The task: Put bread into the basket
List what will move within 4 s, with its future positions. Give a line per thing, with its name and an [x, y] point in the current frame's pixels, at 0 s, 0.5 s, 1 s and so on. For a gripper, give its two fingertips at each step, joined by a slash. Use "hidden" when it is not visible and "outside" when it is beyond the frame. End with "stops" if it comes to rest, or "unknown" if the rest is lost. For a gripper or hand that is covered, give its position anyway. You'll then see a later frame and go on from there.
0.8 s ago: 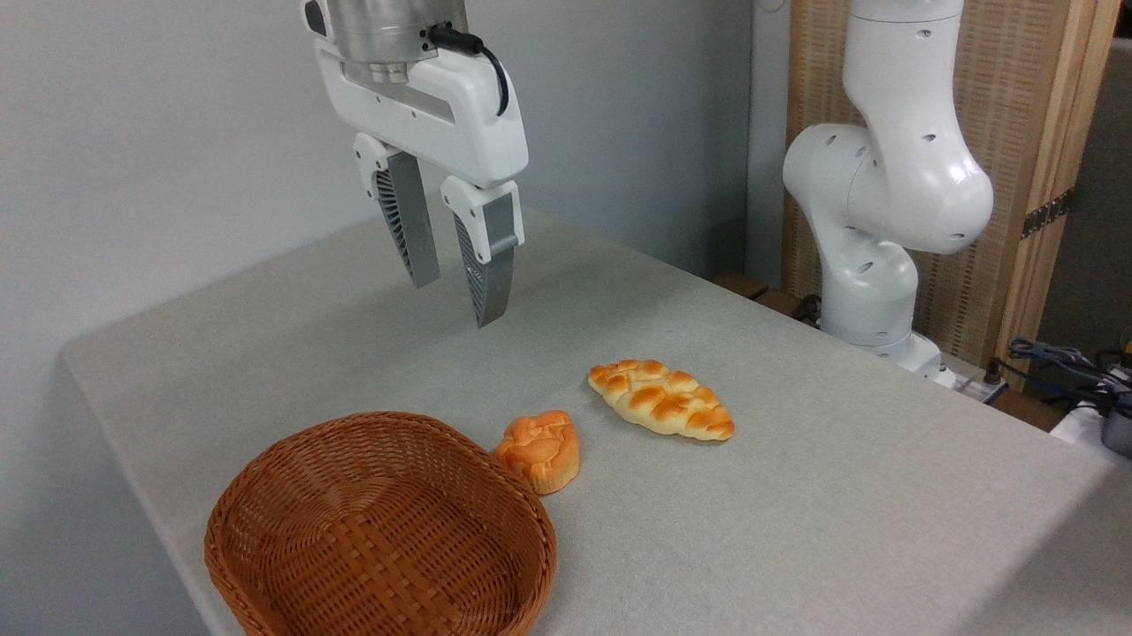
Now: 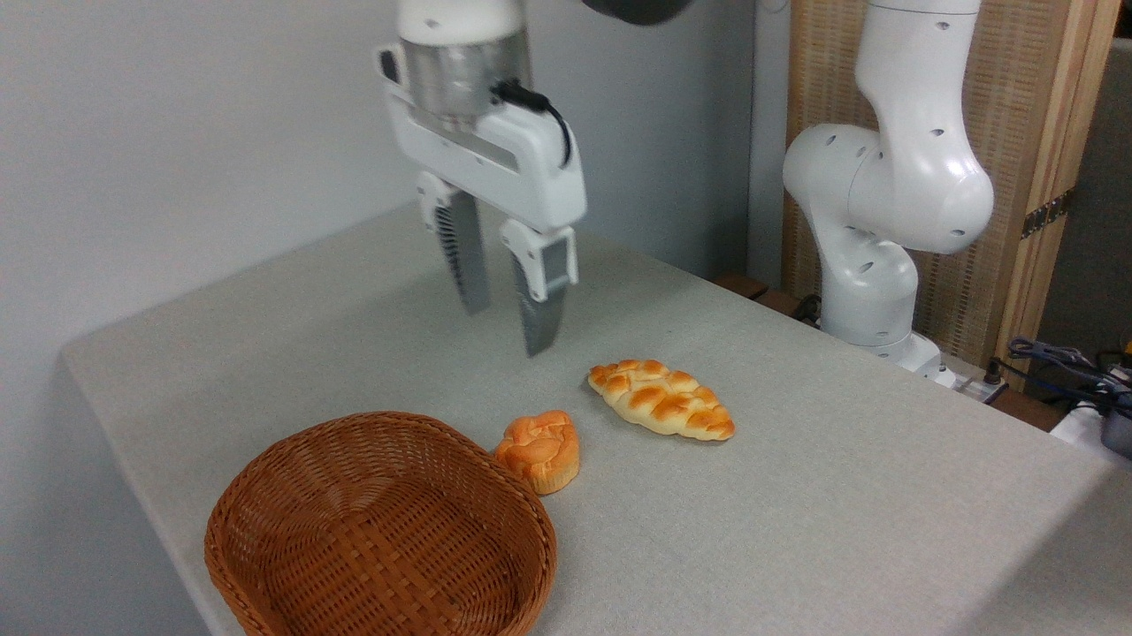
round orange bread roll: [538, 452] [538, 452] [536, 450] [533, 446] [508, 433] [453, 406] [395, 389] [362, 435] [379, 504]
robot gripper: [476, 313]/[536, 353] [515, 395]/[562, 433] [529, 431]/[566, 465] [527, 437]/[555, 465] [503, 428]/[525, 452] [447, 397]/[468, 422] [389, 378]/[410, 404] [351, 390]/[376, 424] [350, 382]/[384, 428]

